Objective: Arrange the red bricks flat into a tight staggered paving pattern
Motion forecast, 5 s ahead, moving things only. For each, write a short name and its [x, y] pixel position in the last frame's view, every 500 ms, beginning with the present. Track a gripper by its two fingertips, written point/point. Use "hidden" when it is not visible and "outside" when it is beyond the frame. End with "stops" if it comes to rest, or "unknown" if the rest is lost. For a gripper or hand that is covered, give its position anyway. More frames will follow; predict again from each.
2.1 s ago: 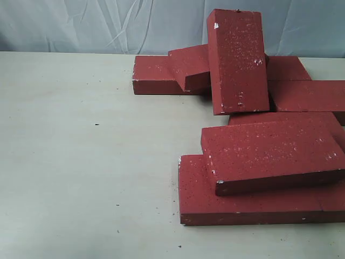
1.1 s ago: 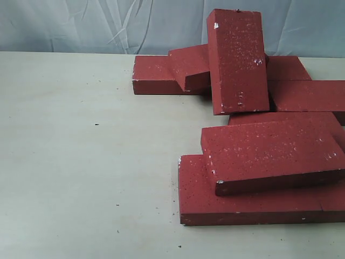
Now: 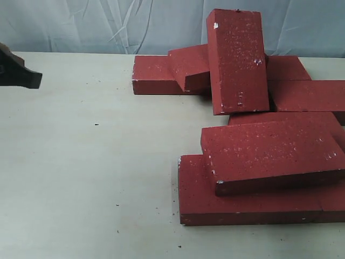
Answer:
red brick with white speckles: [238, 62] [238, 62] [238, 62] [238, 62] [237, 62] [236, 62] [235, 62] [237, 55] [241, 41] [231, 29] [169, 45]
robot's left gripper: [18, 63]/[19, 63] [118, 84]/[118, 84] [188, 72]/[188, 72] [214, 80]/[214, 80] [214, 86]/[214, 86] [214, 85]/[214, 85] [211, 79]/[211, 79] [212, 81]/[212, 81] [216, 63]/[216, 63] [213, 43]/[213, 43] [169, 76]/[169, 76]
robot's right gripper: outside [315, 59]/[315, 59] [294, 67]/[294, 67] [284, 66]/[284, 66] [262, 75]/[262, 75] [262, 75]/[262, 75] [262, 74]/[262, 74] [260, 73]/[260, 73] [265, 51]/[265, 51] [255, 16]/[255, 16] [195, 20]/[195, 20]

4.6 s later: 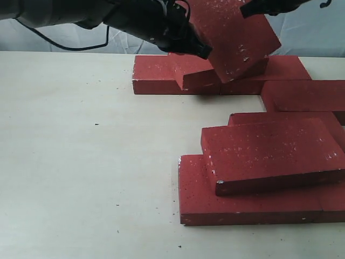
red brick with white speckles: [229, 27] [154, 49] [121, 73] [116, 98] [110, 123] [109, 128] [109, 128] [110, 123] [114, 112] [122, 116] [124, 116]
robot's left gripper: [207, 45]/[207, 45] [155, 83]/[155, 83] [101, 122]/[102, 122] [83, 136]/[83, 136] [57, 108]/[57, 109] [32, 68]/[32, 68] [67, 89]/[67, 89] [73, 96]/[73, 96] [72, 107]/[72, 107] [73, 112]/[73, 112] [75, 116]/[75, 116]
robot's right gripper: [246, 12]/[246, 12] [180, 28]/[180, 28] [126, 68]/[126, 68] [135, 100]/[135, 100] [157, 99]/[157, 99] [136, 164]/[136, 164] [144, 163]/[144, 163] [146, 149]/[146, 149] [170, 120]/[170, 120] [184, 114]/[184, 114] [142, 161]/[142, 161]

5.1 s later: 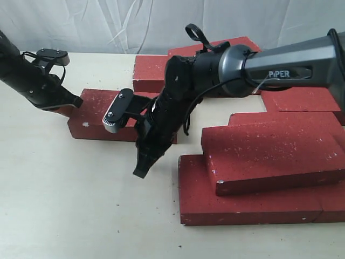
red brick with white speckles: [124, 116] [130, 115] [135, 113] [140, 111] [142, 108] [142, 107] [142, 107] [141, 106] [140, 105] [145, 105] [149, 105]
robot's left gripper: [76, 115]/[76, 115] [84, 114]/[84, 114] [85, 111]/[85, 111] [92, 111]/[92, 111] [90, 100]/[90, 100] [91, 103]/[91, 103] [87, 106]/[87, 106] [92, 104]/[92, 104] [103, 101]/[103, 101] [102, 99]/[102, 99] [100, 99]/[100, 99]
robot's right gripper: [141, 160]/[141, 160] [146, 140]/[146, 140] [152, 133]/[152, 133] [147, 131]/[147, 131] [149, 125]/[149, 125] [147, 126]/[147, 126] [177, 107]/[177, 107] [198, 106]/[198, 106] [195, 103]/[195, 103] [195, 106]/[195, 106] [195, 107]/[195, 107]

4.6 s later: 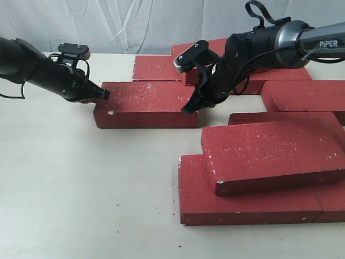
red brick with white speckles: [147, 105] [149, 105] [152, 105] [156, 105] [163, 104] [171, 104] [171, 104] [176, 104] [183, 104] [189, 104] [203, 104]
robot's left gripper: [102, 100]/[102, 100] [96, 97]/[96, 97] [99, 106]/[99, 106] [107, 107]/[108, 107] [110, 105]/[110, 105] [122, 104]/[123, 104] [108, 103]/[108, 103] [124, 103]/[124, 103] [133, 103]/[133, 103] [139, 102]/[139, 102] [155, 105]/[155, 105]
robot's right gripper: [198, 104]/[198, 104] [177, 108]/[177, 108] [143, 131]/[143, 131] [155, 123]/[155, 123] [166, 121]/[166, 121] [168, 123]/[168, 123] [176, 121]/[176, 121] [228, 100]/[228, 100] [240, 95]/[240, 95] [240, 94]/[240, 94] [244, 88]/[244, 88]

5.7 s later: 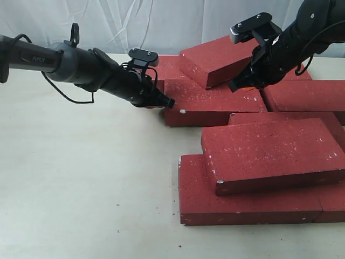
red brick with white speckles: [215, 103] [216, 103] [218, 104] [221, 104] [224, 104] stops
plain red brick: [227, 59] [228, 60] [228, 60] [228, 60] [228, 60] [228, 60] [228, 60] [227, 59] [225, 56] [221, 42] [199, 43]
robot's left gripper: [165, 104]/[165, 104] [157, 105]/[157, 105] [169, 108]/[170, 108] [178, 108]/[178, 108] [147, 99]/[147, 99] [166, 84]/[166, 84] [177, 81]/[177, 81] [192, 81]/[192, 81] [191, 78]/[191, 78] [180, 57]/[180, 57] [151, 62]/[151, 62]
robot's right gripper: [245, 88]/[245, 88] [245, 88]/[245, 88] [245, 89]/[245, 89] [245, 89]/[245, 89] [241, 73]/[241, 73] [272, 17]/[272, 17] [276, 34]/[276, 34] [270, 45]/[270, 45] [269, 37]/[269, 37] [267, 28]/[267, 28] [241, 19]/[241, 19]

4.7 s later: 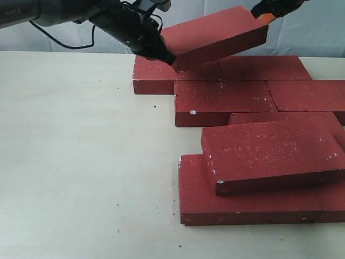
plain red brick: [213, 39] [189, 45] [192, 63] [194, 73] [194, 74] [190, 67] [173, 56] [147, 84] [121, 108] [107, 124] [111, 133]
robot's left gripper: [171, 58]/[171, 58] [141, 62]/[141, 62] [127, 60]/[127, 60] [106, 81]/[106, 81] [133, 78]/[134, 78] [141, 75]/[142, 75] [119, 62]/[119, 62] [91, 77]/[92, 77] [71, 102]/[71, 102] [50, 121]/[50, 122] [52, 138]/[53, 138]
robot's right gripper: [260, 22]/[260, 22] [238, 31]/[238, 31] [206, 63]/[206, 63] [258, 59]/[258, 59] [245, 69]/[245, 69] [236, 70]/[236, 70] [227, 51]/[227, 51] [207, 87]/[207, 87] [184, 112]/[184, 112] [165, 127]/[165, 127] [170, 121]/[170, 121]

